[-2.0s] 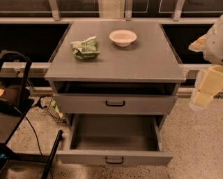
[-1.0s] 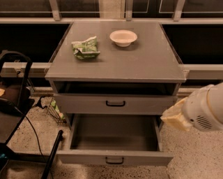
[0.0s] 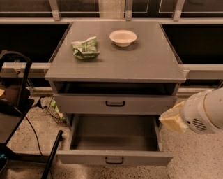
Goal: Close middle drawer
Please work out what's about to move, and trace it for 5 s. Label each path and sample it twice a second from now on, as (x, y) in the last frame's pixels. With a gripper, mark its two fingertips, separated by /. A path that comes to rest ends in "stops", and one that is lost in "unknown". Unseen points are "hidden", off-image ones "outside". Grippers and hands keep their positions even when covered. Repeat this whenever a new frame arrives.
robot gripper: (161, 115)/(160, 119) (152, 134)/(151, 140) (142, 154)/(143, 160) (136, 168)/(137, 175) (135, 173)/(135, 177) (134, 176)/(134, 178) outside outside outside outside (126, 173)/(125, 178)

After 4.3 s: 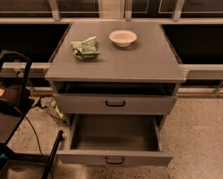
grey drawer with black handle: (115, 140) (115, 140) (115, 140) (115, 140) (115, 140) (115, 140) (115, 140) (115, 139) (115, 137) (115, 133) (115, 129)
robot gripper: outside (126, 173)/(125, 178) (125, 172)/(124, 177) (125, 170)/(124, 176) (127, 169)/(125, 175) (127, 167)/(125, 174) (126, 163)/(124, 171) (125, 159)/(123, 169) (124, 156)/(122, 167) (123, 153)/(121, 164) (122, 149)/(119, 159)

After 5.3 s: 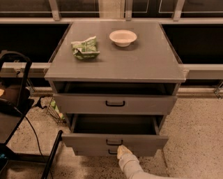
grey drawer with black handle: (115, 126) (115, 123) (115, 121) (115, 119) (115, 117) stops
robot gripper: (121, 146)/(118, 155) (121, 142)/(118, 151) (121, 137)/(118, 145) (120, 136)/(117, 142) (118, 134)/(115, 140) (117, 133)/(114, 138) (118, 134)/(116, 138) (122, 136)/(120, 140) (129, 135)/(128, 139) (134, 134)/(133, 138) (134, 134)/(133, 138)

